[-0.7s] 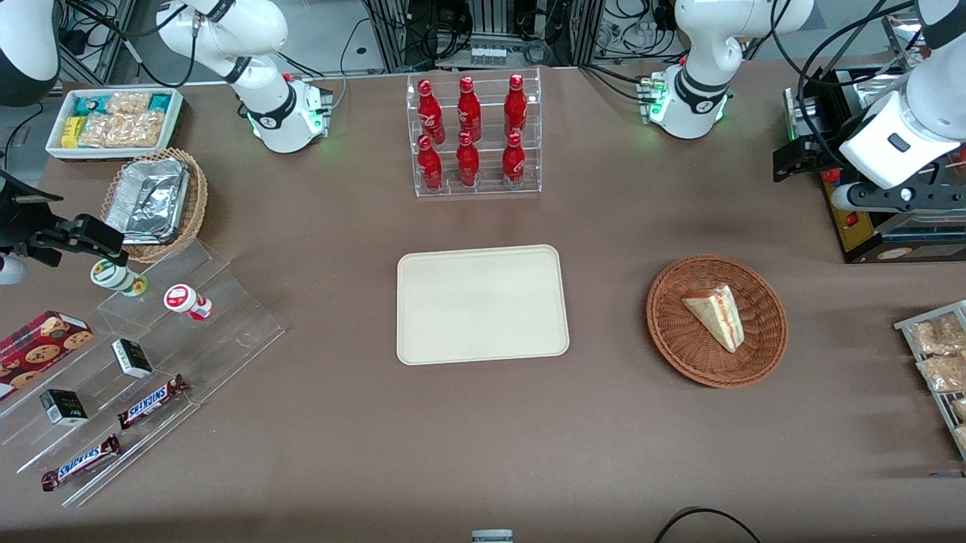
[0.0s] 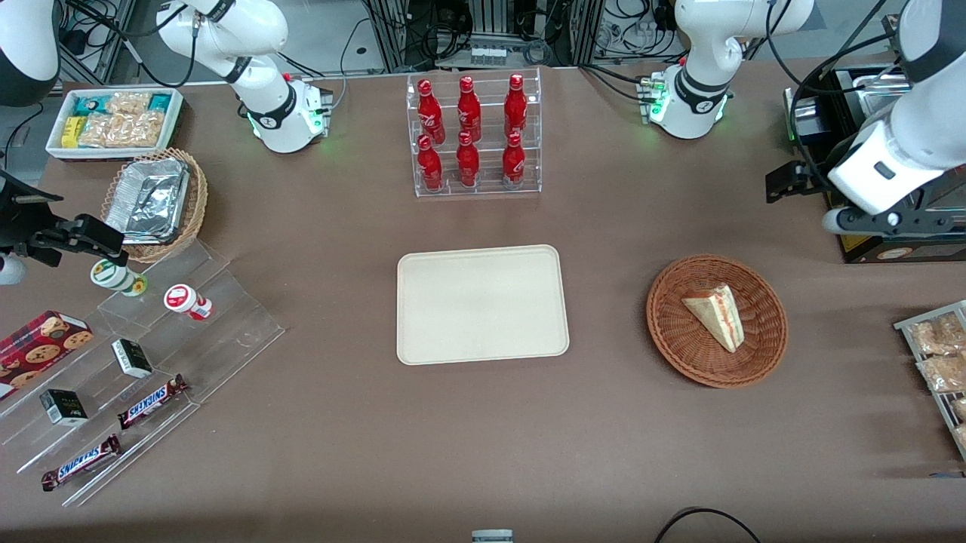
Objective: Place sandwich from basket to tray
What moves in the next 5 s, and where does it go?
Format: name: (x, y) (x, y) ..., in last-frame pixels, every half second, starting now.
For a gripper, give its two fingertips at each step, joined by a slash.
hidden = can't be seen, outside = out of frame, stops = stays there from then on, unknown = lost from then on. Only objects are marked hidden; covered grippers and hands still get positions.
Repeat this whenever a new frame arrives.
triangular sandwich: (717, 315) (717, 315) (717, 315) (717, 315) (717, 315) (717, 315) (717, 316) (717, 317) (717, 318) (680, 310) (644, 301)
gripper: (770, 197)/(830, 199) (748, 233)/(802, 234) (728, 262)/(778, 263) (724, 282)/(770, 281) (720, 297)/(760, 283) (715, 312)/(747, 288) (704, 312)/(734, 287) (699, 314)/(728, 290) (706, 308)/(718, 298) (708, 293)/(715, 290) (643, 282)/(650, 279)

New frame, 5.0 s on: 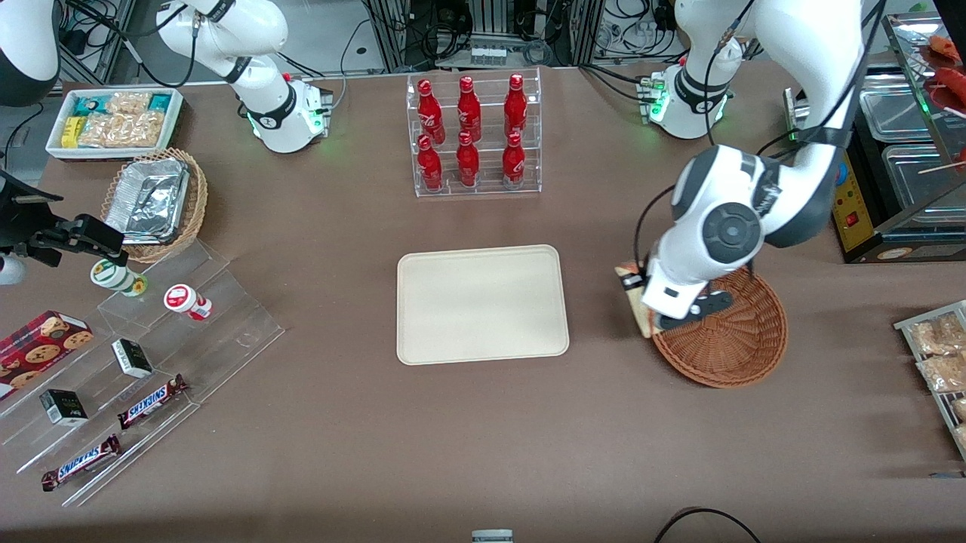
triangular sandwich: (642, 300) (570, 303) (532, 311) (503, 317) (491, 316) (488, 311) stops
gripper: (640, 281)/(647, 279) (565, 277)/(572, 276) (510, 286)/(517, 284) (494, 295)/(501, 294) (485, 294)/(492, 293) (483, 291)/(489, 289) (471, 294)/(496, 289) (465, 287)/(509, 279) (506, 286)/(553, 284) (580, 295)/(630, 289) (638, 284)/(691, 277)

